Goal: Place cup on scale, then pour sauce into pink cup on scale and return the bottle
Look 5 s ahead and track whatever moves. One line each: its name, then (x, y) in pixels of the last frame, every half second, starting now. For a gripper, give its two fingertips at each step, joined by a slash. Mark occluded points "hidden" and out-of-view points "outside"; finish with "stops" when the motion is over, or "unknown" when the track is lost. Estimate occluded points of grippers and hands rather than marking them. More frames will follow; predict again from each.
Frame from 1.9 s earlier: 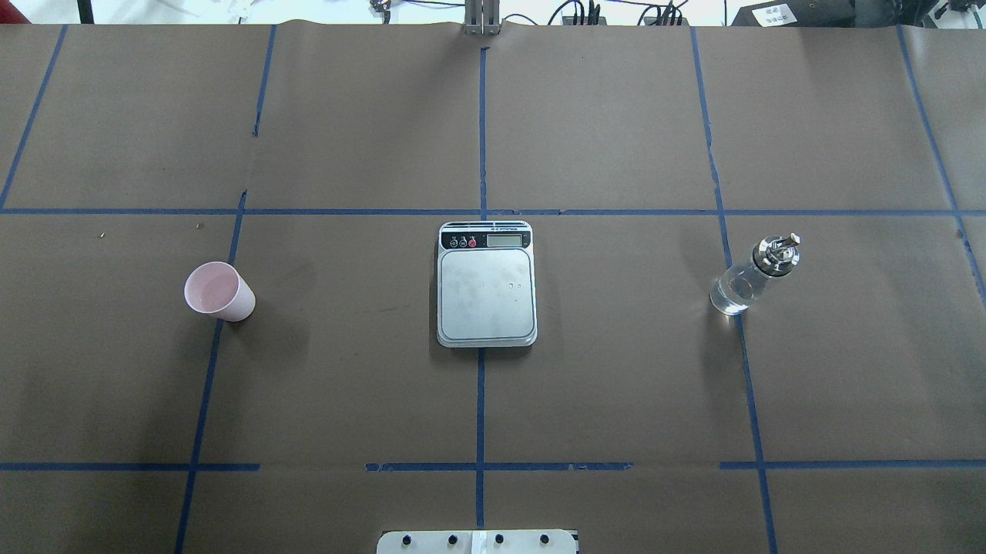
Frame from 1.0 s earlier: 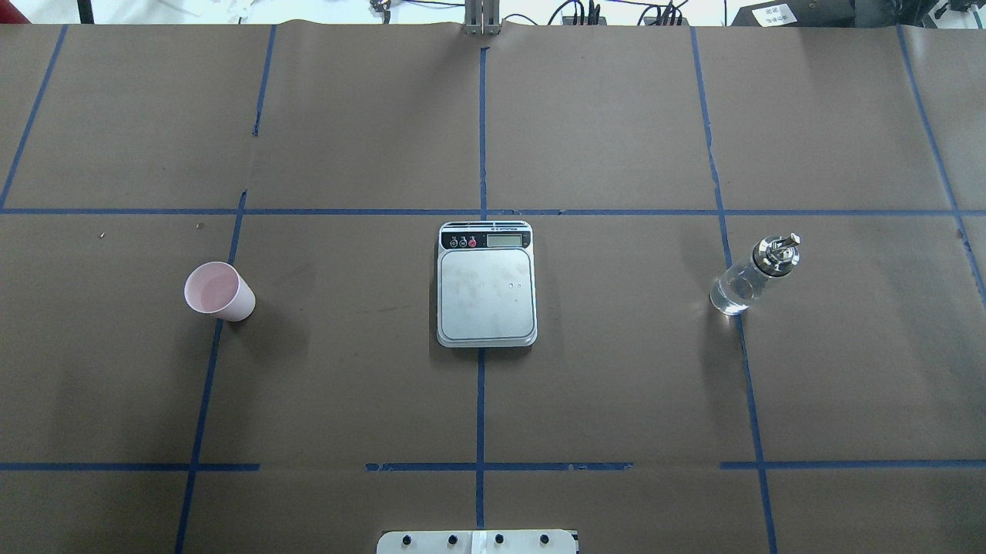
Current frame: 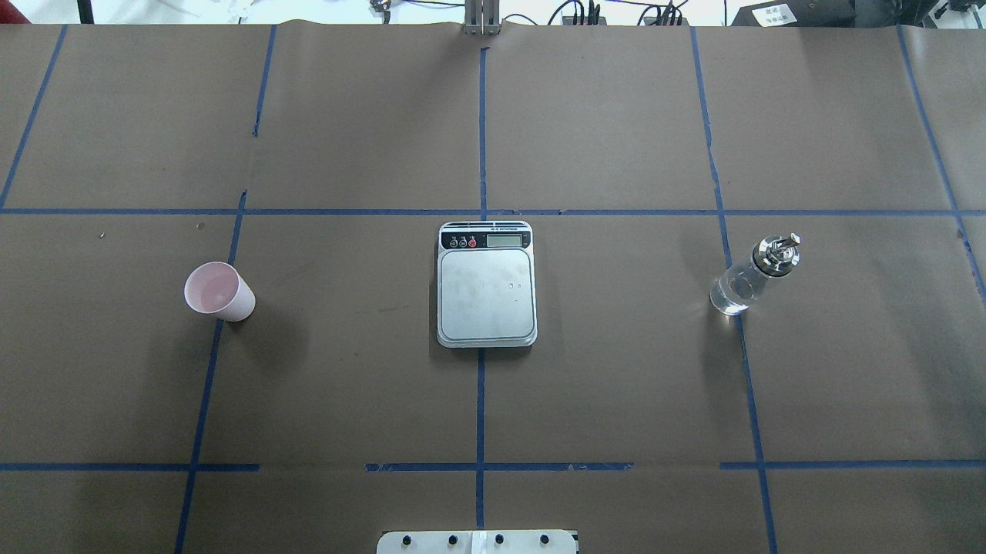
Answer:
pink cup: (220, 291) (220, 291) (220, 291) (220, 291) (220, 291) (220, 291) (221, 289) (258, 275) (348, 250) (435, 252) (480, 264)
robot's left gripper: outside (91, 238)/(143, 244) (144, 248)/(198, 253) (157, 267)/(211, 272) (162, 279)/(216, 285) (177, 288)/(213, 292) (192, 291)/(204, 293) (210, 270)/(212, 270) (308, 236)/(310, 236) (425, 254)/(427, 253) (455, 270)/(457, 270)

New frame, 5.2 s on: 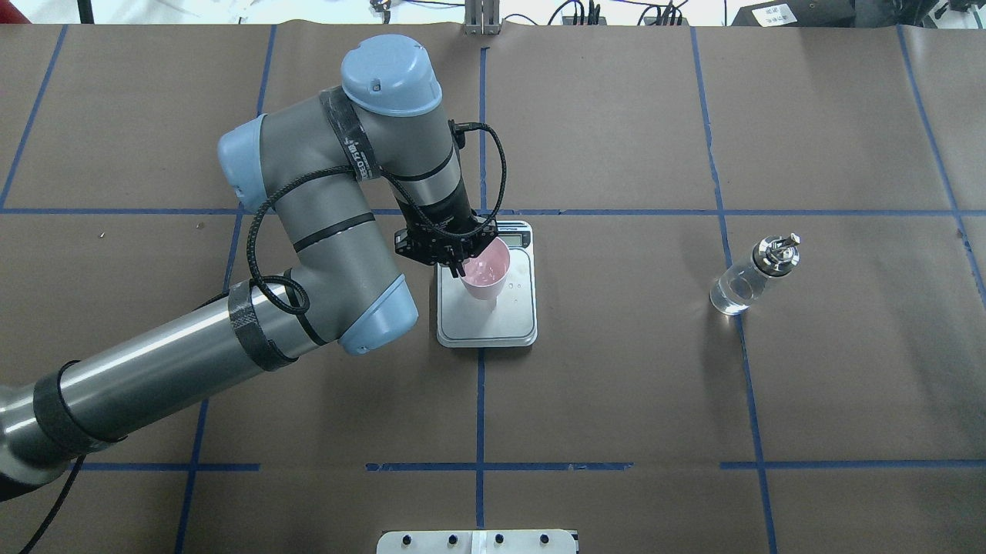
robot's left gripper: (458, 272)/(460, 272) (460, 270)/(462, 270) (460, 272)/(464, 271) (458, 271)/(469, 269) (424, 254)/(460, 247) (405, 236)/(442, 229) (400, 230)/(438, 222) (397, 227)/(435, 219) (364, 202)/(402, 194) (322, 182)/(359, 177) (284, 178)/(328, 172)
robot's right gripper: outside outside outside outside (955, 193)/outside (897, 220)/(937, 216) (835, 290)/(878, 285) (750, 340)/(799, 332) (735, 318)/(788, 312) (721, 311)/(776, 310) (728, 301)/(783, 303)

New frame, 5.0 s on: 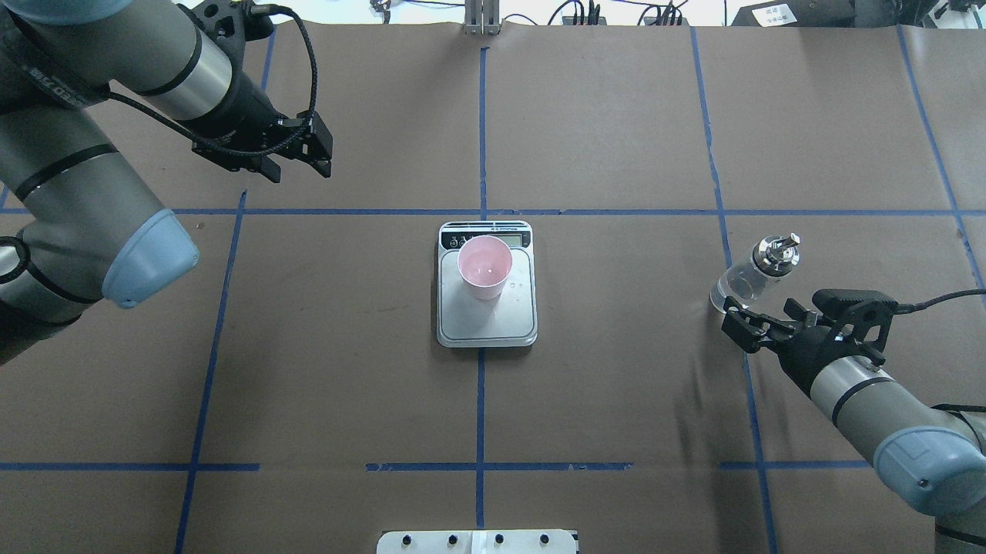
robot's left gripper: (283, 177)/(327, 172) (254, 176)/(317, 169) (246, 176)/(311, 169) (241, 171)/(306, 164) (231, 176)/(296, 169) stops
robot's right gripper: (728, 301)/(784, 303) (735, 297)/(791, 299) (732, 293)/(789, 294) (729, 285)/(787, 287) (729, 287)/(786, 288) (726, 290)/(783, 290) (722, 291)/(779, 290) (723, 290)/(781, 288) (709, 281)/(766, 279) (712, 277)/(770, 275) (719, 269)/(777, 268)

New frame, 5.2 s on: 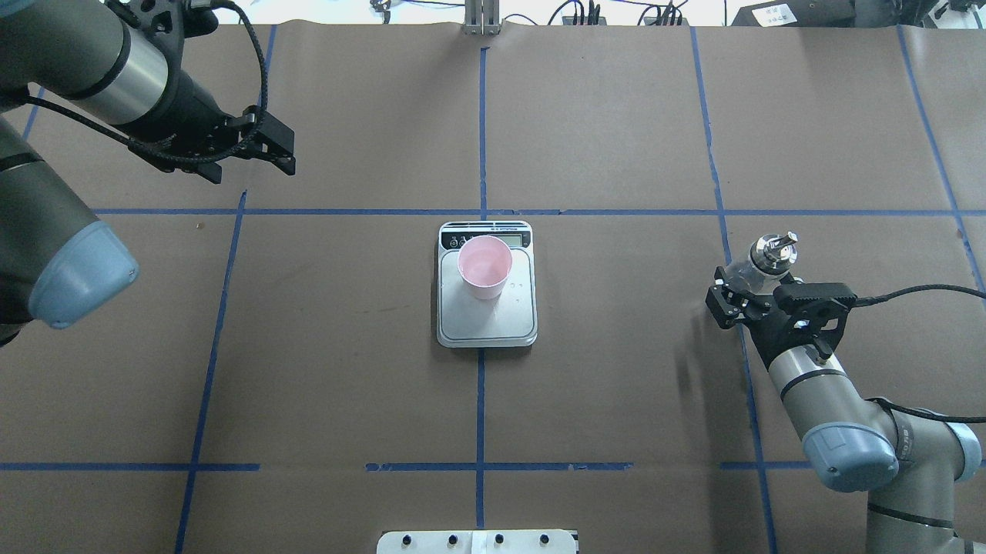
clear glass bottle with metal spout: (750, 275) (752, 270) (732, 240) (696, 227) (661, 224) (625, 236) (604, 240) (599, 239) (592, 231) (584, 222) (584, 213)
robot's left gripper: (222, 177)/(290, 169) (221, 176)/(288, 169) (220, 177)/(287, 169) (219, 179)/(287, 171) (216, 179)/(285, 171) (203, 179)/(273, 171) (182, 189)/(252, 181) stops
robot's right gripper: (720, 267)/(776, 266) (726, 259)/(767, 258) (701, 230)/(744, 225) (673, 220)/(717, 211) (636, 219)/(680, 206) (606, 239)/(646, 219) (591, 242)/(622, 215) (596, 241)/(619, 211) (587, 236)/(603, 205) (588, 223)/(595, 190) (592, 213)/(591, 181)

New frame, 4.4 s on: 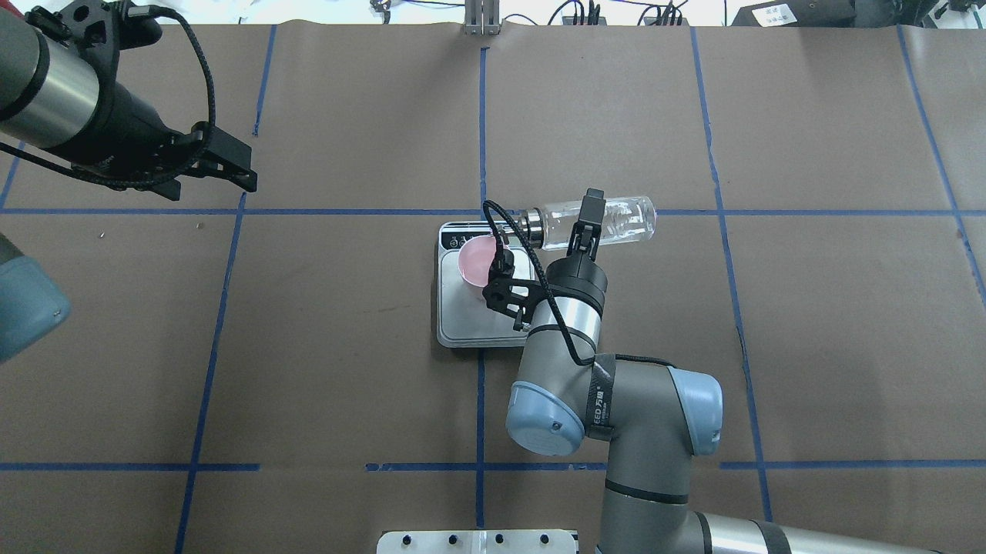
clear glass bottle with metal spout: (584, 223) (584, 214) (584, 205) (584, 198) (586, 194) (587, 190) (590, 184) (595, 182) (600, 193) (608, 205) (625, 216)
robot's right gripper: (587, 224)/(595, 191) (592, 215)/(591, 182) (594, 205)/(586, 173) (597, 197)/(583, 166) (597, 192)/(582, 161) (599, 188)/(583, 158) (599, 184)/(585, 152) (603, 181)/(595, 148) (605, 193)/(612, 161) (601, 208)/(627, 180) (606, 215)/(648, 201)

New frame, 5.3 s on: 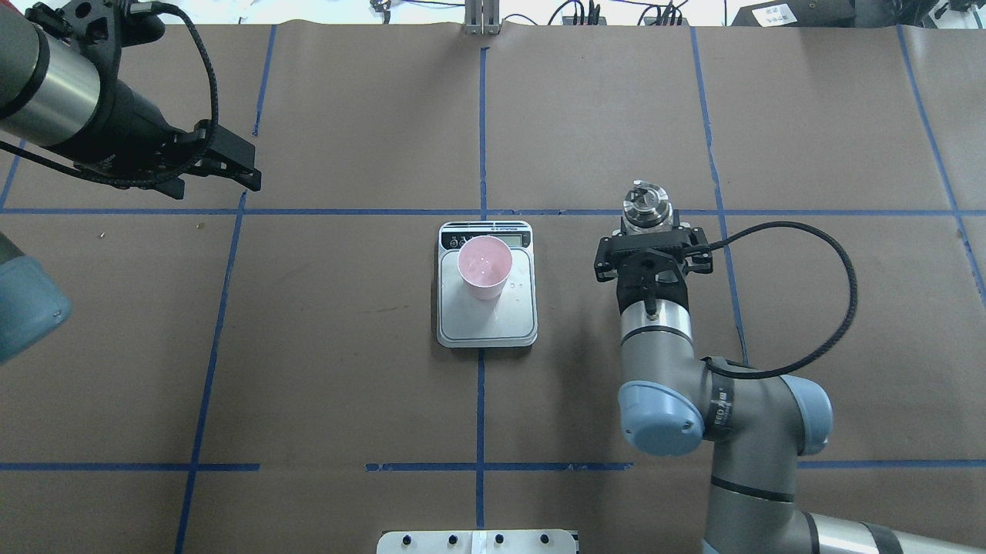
clear glass bottle with metal spout: (647, 223) (713, 245) (744, 258) (744, 261) (742, 262) (741, 263) (738, 263) (736, 265) (736, 268) stops
robot's right gripper: (631, 220)/(676, 215) (687, 234)/(731, 234) (716, 248)/(758, 249) (718, 252)/(760, 253) (715, 253)/(756, 254) (714, 255)/(756, 255) (712, 256)/(754, 256) (710, 257)/(753, 258) (700, 258)/(759, 260) (706, 271)/(765, 272) (720, 293)/(781, 292)

